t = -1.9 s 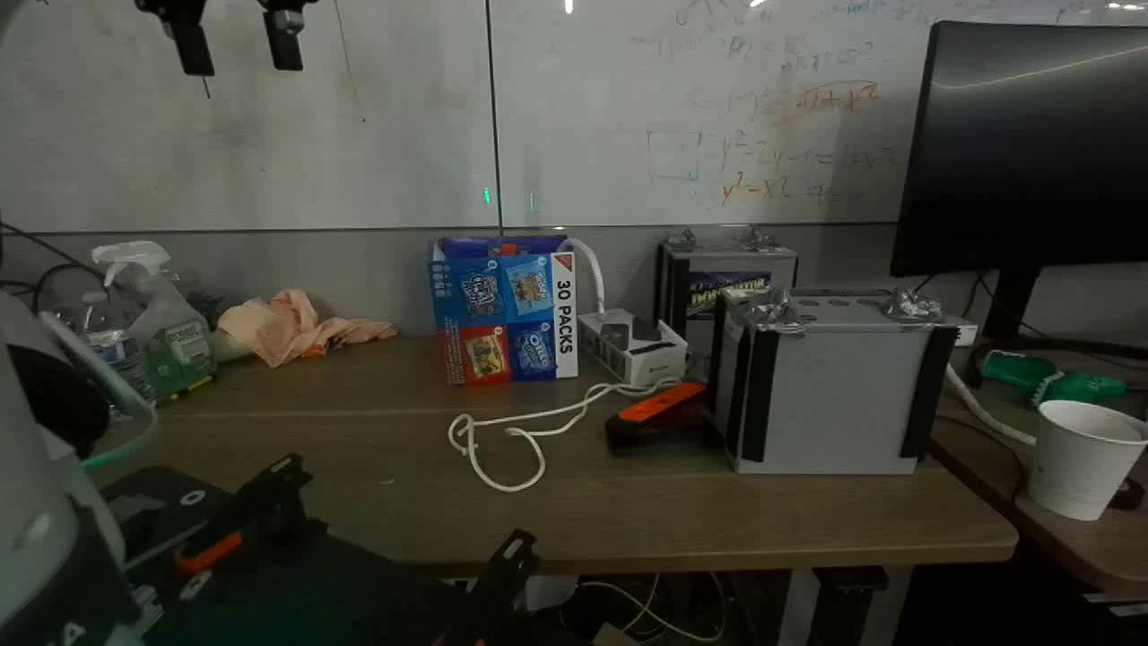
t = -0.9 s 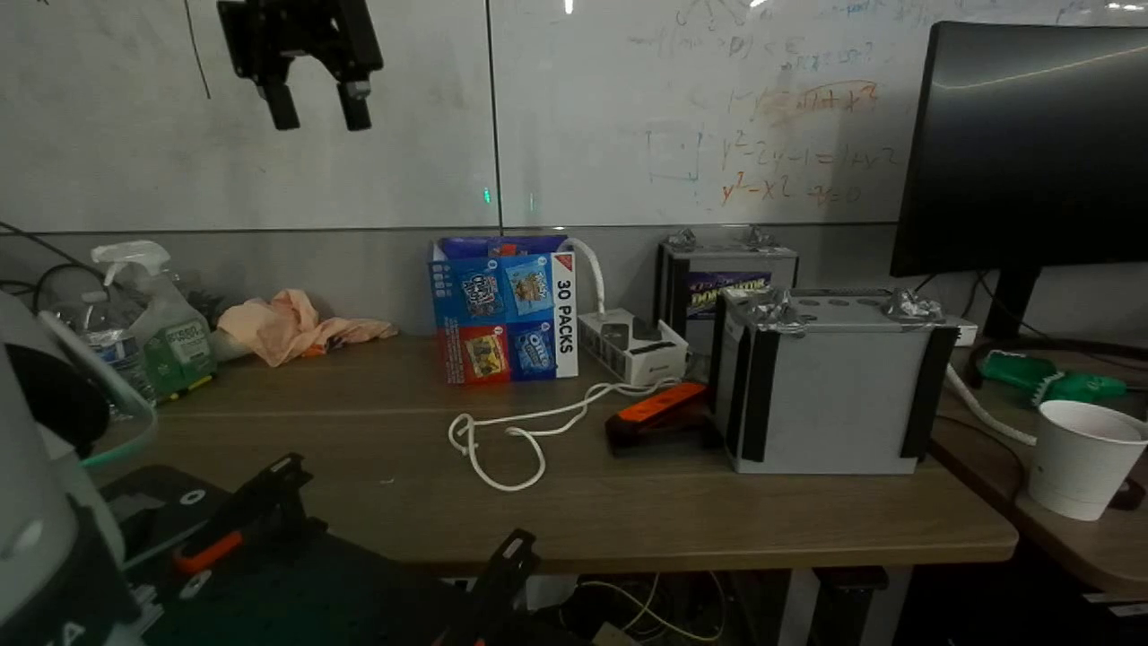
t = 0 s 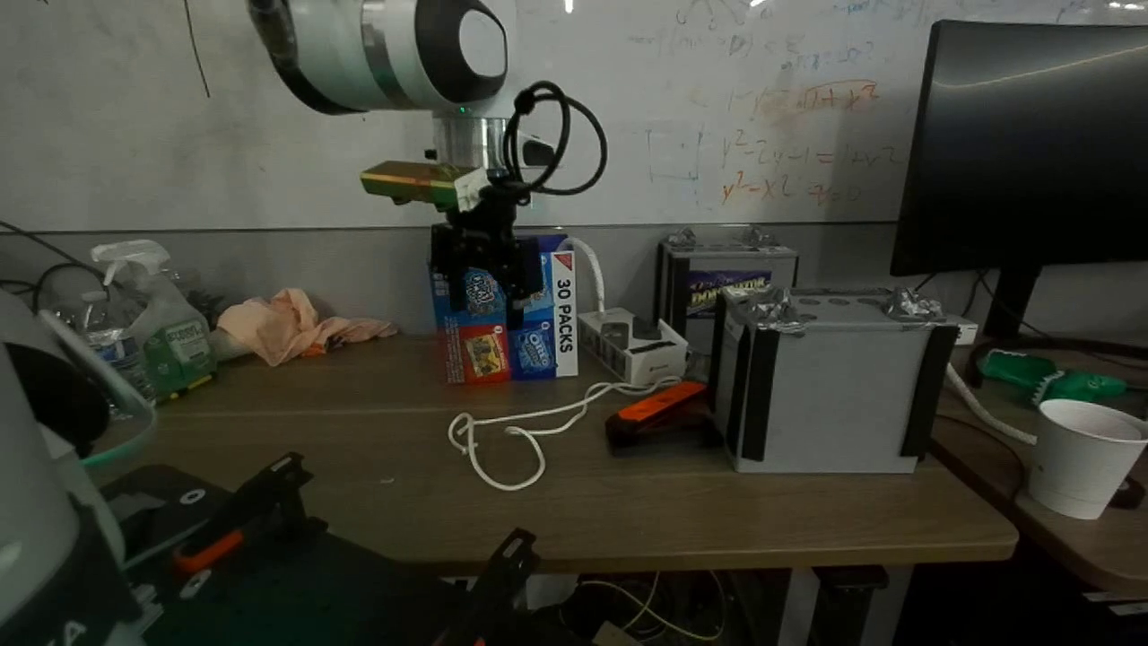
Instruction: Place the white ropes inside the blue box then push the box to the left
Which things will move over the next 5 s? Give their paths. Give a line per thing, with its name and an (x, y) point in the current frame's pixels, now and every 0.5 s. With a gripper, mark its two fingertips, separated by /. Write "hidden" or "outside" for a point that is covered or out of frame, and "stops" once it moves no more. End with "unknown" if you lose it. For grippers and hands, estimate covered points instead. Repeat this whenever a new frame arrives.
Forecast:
gripper: (514, 329)/(461, 313) (519, 378)/(476, 357) (534, 406)/(494, 380) (554, 429)/(519, 403) (552, 432)/(524, 406) (556, 440)/(530, 414) (556, 440)/(531, 413) (556, 439)/(531, 412) (557, 435)/(533, 407) (557, 433)/(541, 414) (555, 426)/(553, 423)

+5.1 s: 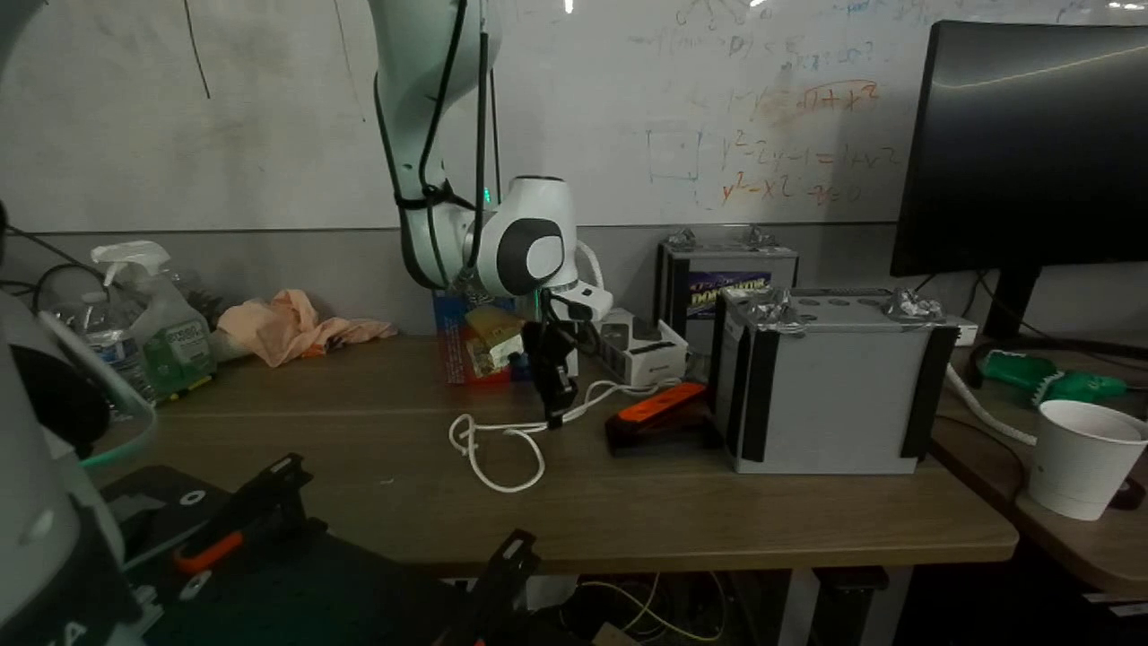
thin white rope: (536, 425) (526, 400) (492, 319) (453, 228) (406, 127) (382, 75) (455, 73) (473, 68) (456, 63) (473, 70) (489, 96)
gripper: (555, 427)/(553, 425) (530, 364)/(529, 362) (492, 262)/(491, 260) (467, 125)/(468, 123) outside outside outside outside outside outside outside

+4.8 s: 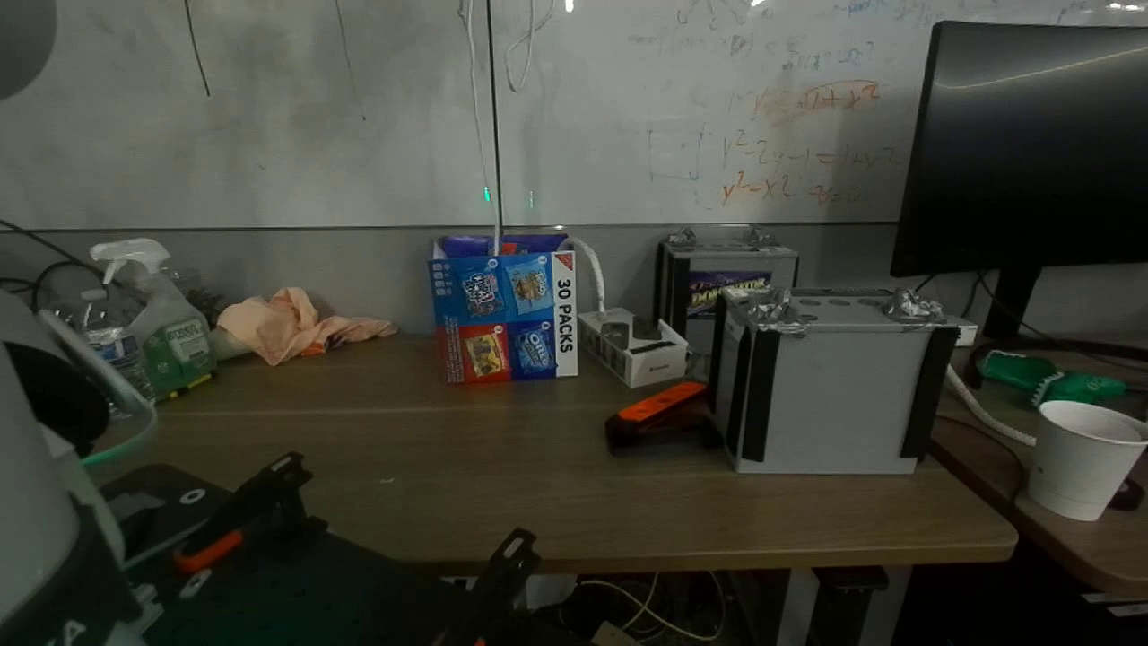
thin white rope: (495, 83) (480, 116) (466, 172) (464, 190) (467, 194) (480, 212) (490, 235) hidden hidden hidden hidden
gripper: outside (466, 18)/(466, 15) (447, 90)/(447, 88) (453, 133)/(453, 131) (443, 109)/(443, 108) (476, 140)/(476, 139) (501, 179)/(501, 178) (503, 197)/(499, 192) (536, 194)/(538, 184) (542, 209)/(559, 196) (570, 244)/(594, 230)

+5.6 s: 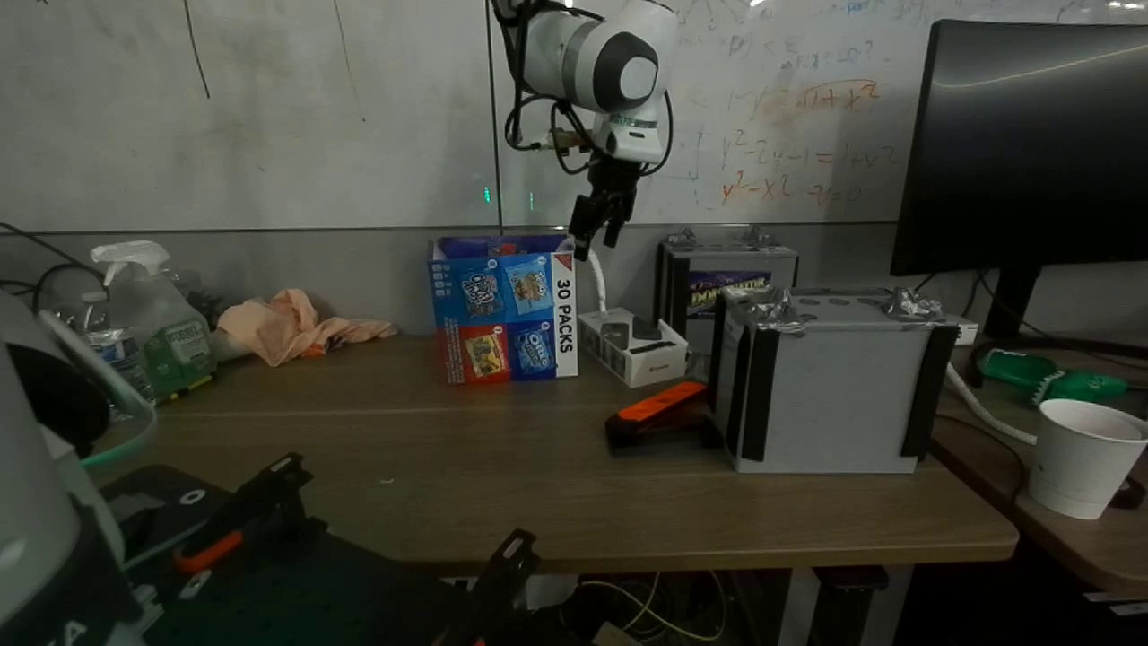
thick white rope: (590, 267) (590, 267) (590, 268) (585, 271) (541, 245) (495, 218) (457, 203) (440, 223) (436, 243) hidden hidden
blue snack box: (504, 310) (504, 310) (504, 310) (504, 310) (493, 309) (482, 308) stops
gripper: (583, 261)/(609, 248) (582, 276)/(609, 263) (578, 280)/(604, 268) (582, 285)/(594, 279) (568, 275)/(571, 273) (522, 213)/(525, 211) (455, 177)/(457, 176) (446, 213)/(447, 212) (454, 251)/(454, 248) (471, 266)/(466, 257) (478, 238)/(467, 227)

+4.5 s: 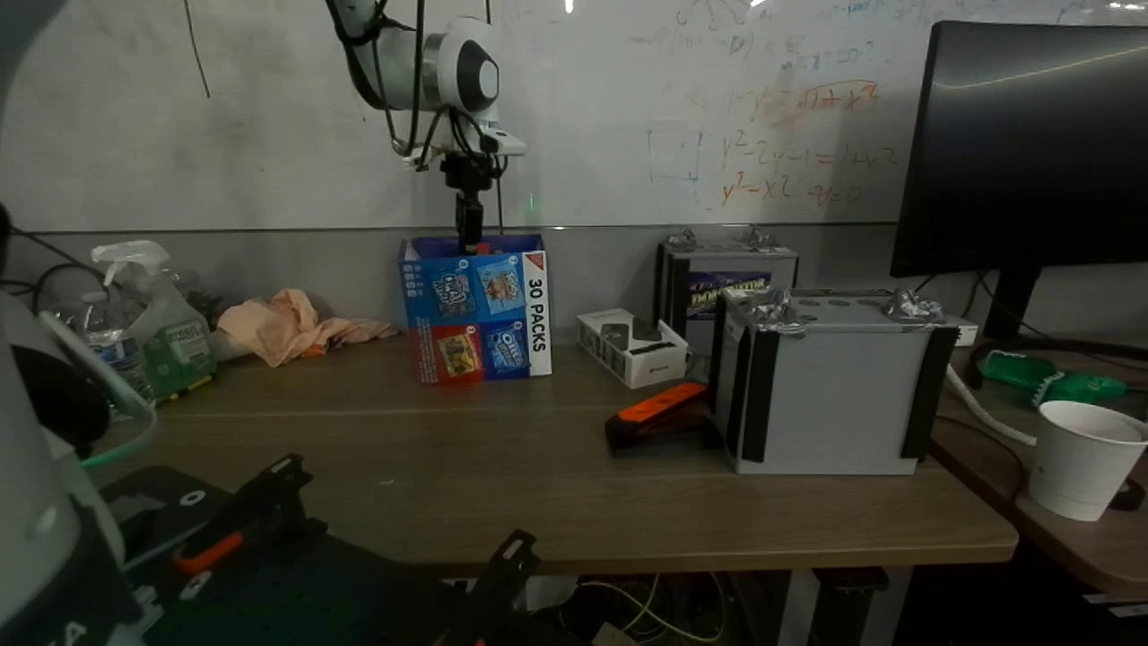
blue snack box: (479, 309) (479, 309) (479, 309) (479, 309) (477, 309) (465, 312) (428, 319) (355, 337) (251, 361) (180, 370) (157, 371)
gripper: (472, 265)/(466, 255) (478, 237)/(466, 226) (479, 252)/(469, 244) (489, 288)/(479, 279) (482, 305)/(477, 299) (468, 304)/(468, 304) (438, 307)/(438, 306) (364, 322)/(364, 322) (281, 342)/(281, 342) (213, 346)/(211, 346) (192, 345)/(191, 345)

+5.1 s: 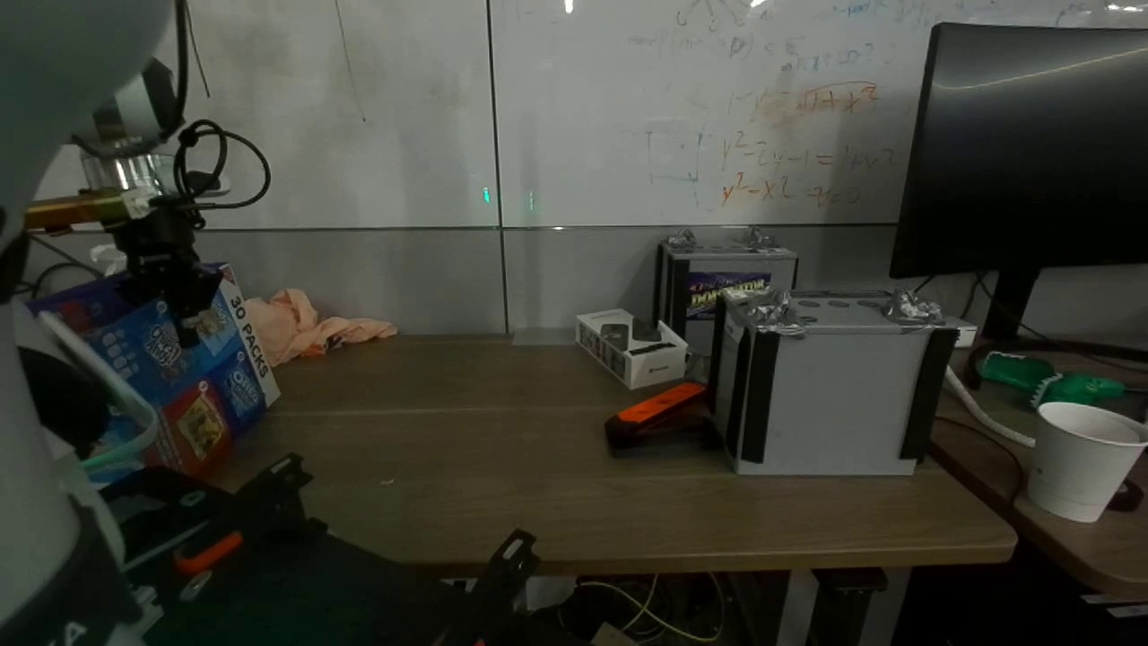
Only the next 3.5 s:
gripper: (193, 345)/(191, 345) (207, 341)/(170, 345) (201, 267)/(143, 265) (261, 181)/(214, 173) (368, 167)/(338, 161) (344, 121)/(320, 132) outside/(248, 20) outside

